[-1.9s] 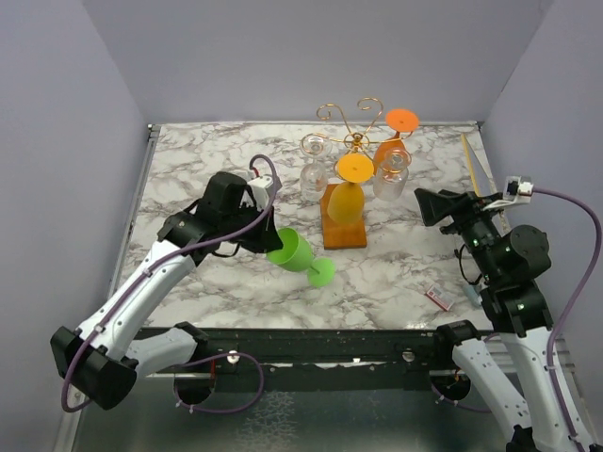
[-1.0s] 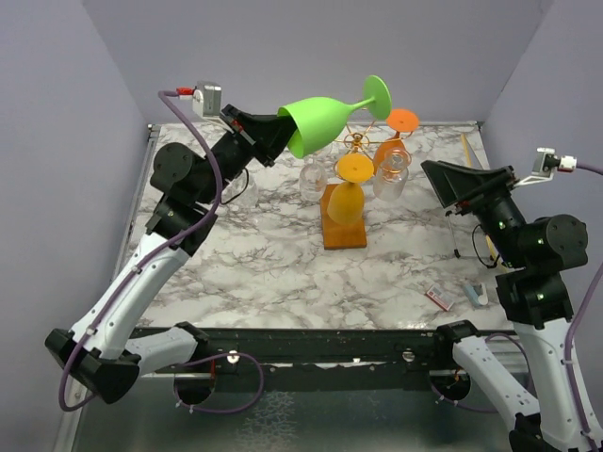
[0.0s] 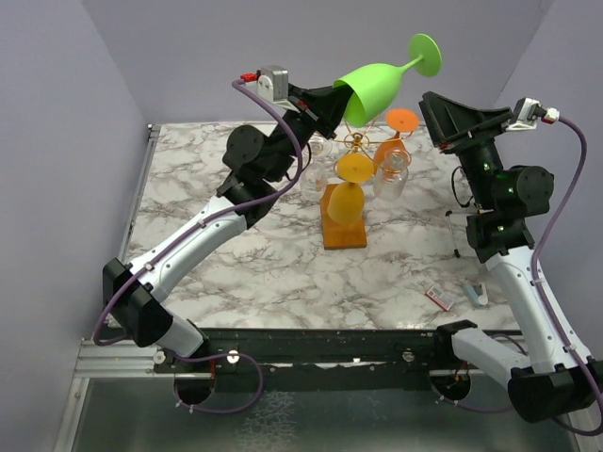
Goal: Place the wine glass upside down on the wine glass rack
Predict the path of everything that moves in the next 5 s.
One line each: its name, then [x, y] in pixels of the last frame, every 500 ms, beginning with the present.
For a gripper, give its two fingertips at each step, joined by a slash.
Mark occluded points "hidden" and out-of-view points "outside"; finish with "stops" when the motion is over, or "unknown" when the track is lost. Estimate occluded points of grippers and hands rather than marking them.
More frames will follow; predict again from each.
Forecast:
green plastic wine glass: [382, 86] [389, 87] [390, 90] [373, 100] [353, 110] [328, 126] [316, 136] [304, 146] [294, 153] [287, 135] [273, 111]
robot's left gripper: [353, 84]/[353, 84] [359, 84]/[359, 84] [362, 89]/[362, 89] [360, 92]/[360, 92] [321, 113]/[343, 122] [263, 107]/[295, 114] [309, 123]/[331, 125] [301, 127]/[313, 126] [296, 129]/[296, 129] [279, 112]/[279, 112] [282, 88]/[282, 88]
robot's right gripper: [429, 92]/[424, 99] [428, 68]/[418, 78] [423, 62]/[416, 68] [411, 65]/[408, 68] [387, 70]/[386, 70] [347, 96]/[347, 95] [325, 130]/[325, 129] [297, 147]/[297, 146] [292, 147]/[293, 145] [287, 159]/[300, 119] [333, 150]/[357, 123]

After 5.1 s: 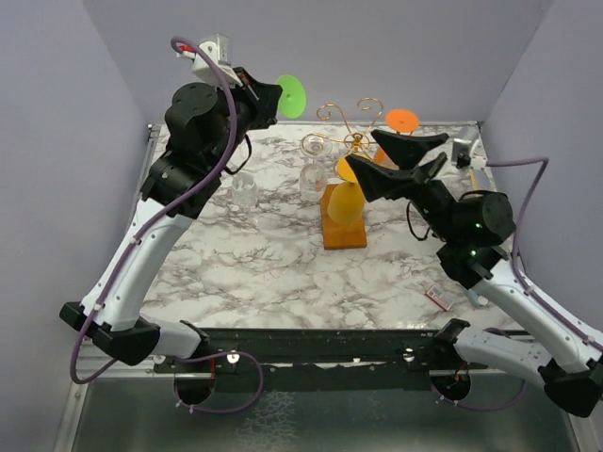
green plastic wine glass: [270, 106] [283, 110] [299, 115] [312, 121] [325, 127] [333, 125] [326, 126] [321, 127] [321, 131] [322, 135] [324, 137]
robot's left gripper: [279, 86]/[279, 86] [289, 66]/[289, 66] [304, 93]/[304, 93] [311, 100]/[311, 100] [319, 101]/[319, 101] [325, 90]/[325, 90] [323, 86]/[323, 86] [314, 98]/[314, 98] [311, 99]/[311, 99] [297, 107]/[302, 98] [250, 134]/[270, 121]
robot's right gripper: [350, 154]/[372, 130] [399, 182]/[416, 168] [404, 190]/[417, 179] [410, 197]/[421, 188] [407, 196]/[417, 187] [403, 193]/[414, 184] stops

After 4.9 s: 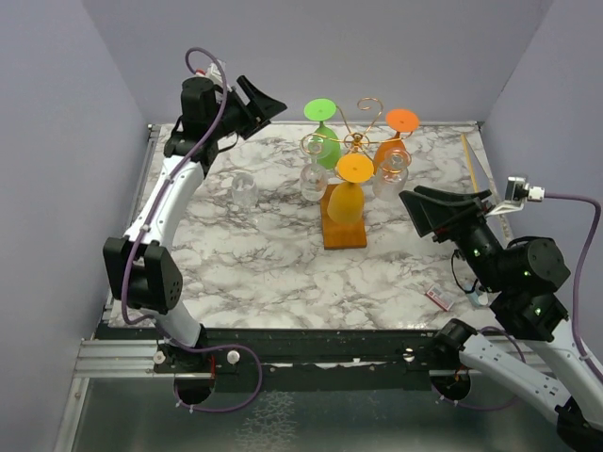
clear wine glass: [246, 196] [246, 196] [246, 196] [246, 196] [248, 191] [241, 165] [228, 128] [229, 106] [238, 105] [238, 107] [237, 112]
robot's left gripper: [270, 118]/[284, 105] [240, 163]/[256, 158] [254, 180]/[262, 179] [257, 187]/[259, 186] [263, 187]/[264, 187] [248, 163]/[248, 163] [220, 130]/[221, 130] [224, 117]/[224, 117] [227, 119]/[227, 120] [228, 124]/[228, 124] [224, 131]/[225, 131]
robot's right gripper: [402, 190]/[415, 185] [401, 191]/[415, 188] [407, 192]/[420, 189] [415, 192]/[428, 189] [398, 190]/[414, 188] [368, 172]/[382, 170] [308, 129]/[321, 130] [275, 117]/[283, 126] [261, 94]/[264, 108] [249, 93]/[250, 102] [243, 93]/[243, 94]

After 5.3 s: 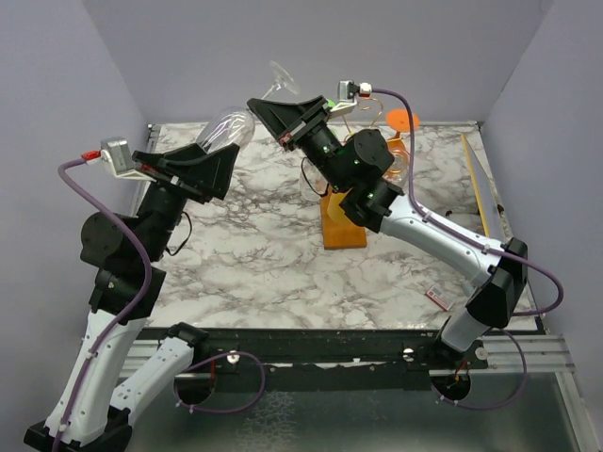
clear wine glass: [240, 118] [265, 142] [280, 163] [279, 175] [276, 179] [270, 175] [266, 175] [253, 164] [252, 133] [277, 93] [311, 66]
robot's left gripper: [211, 138]/[236, 142] [188, 151]/[223, 153] [229, 144]/[258, 161] [267, 159]/[282, 183] [258, 164]/[273, 192] [263, 150]/[269, 145] [258, 147]/[258, 147] [256, 141]/[256, 141] [248, 104]/[248, 104] [281, 56]/[281, 56] [316, 41]/[316, 41]
robot's right gripper: [250, 103]/[250, 104] [282, 124]/[282, 124] [274, 159]/[274, 158] [269, 181]/[269, 180] [269, 179]/[270, 178] [259, 178]/[259, 177] [257, 176]/[257, 175] [253, 185]/[264, 153] [303, 177]/[320, 143] [342, 163]/[364, 140] [356, 159]/[379, 141]

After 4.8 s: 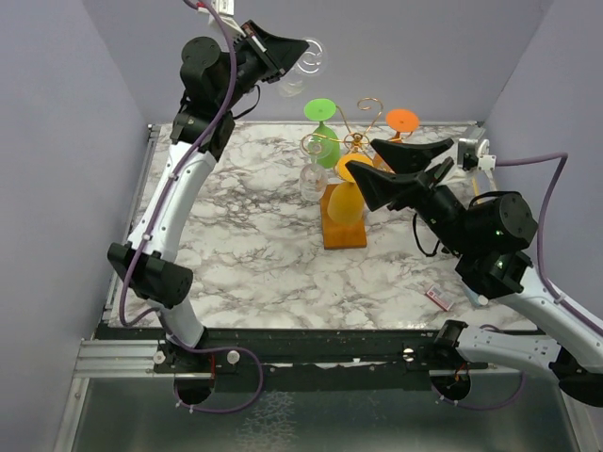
clear wine glass: [300, 69] [326, 66] [344, 76] [354, 98] [357, 107] [362, 110] [367, 112] [370, 111] [365, 112] [361, 113] [359, 117]
robot's left gripper: [304, 41]/[304, 41] [328, 36]/[328, 36] [346, 53]/[346, 53] [354, 77]/[354, 77] [355, 80]/[355, 80] [365, 91]/[365, 91] [376, 87]/[376, 87] [378, 83]/[378, 83] [379, 77]/[379, 77] [367, 86]/[367, 86] [358, 91]/[360, 90]
robot's right gripper: [350, 160]/[372, 140] [362, 161]/[383, 144] [367, 166]/[387, 150] [370, 167]/[390, 152] stops

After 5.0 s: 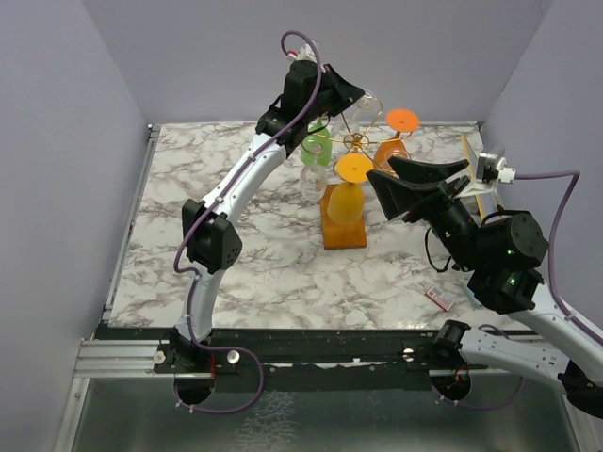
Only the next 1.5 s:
robot's left gripper: [358, 91]/[360, 90] [348, 88]/[358, 81] [332, 74]/[350, 63] [273, 83]/[303, 74]
robot's right gripper: [371, 170]/[390, 157] [370, 169]/[389, 157] [371, 169]/[391, 159] [405, 176]/[431, 176]

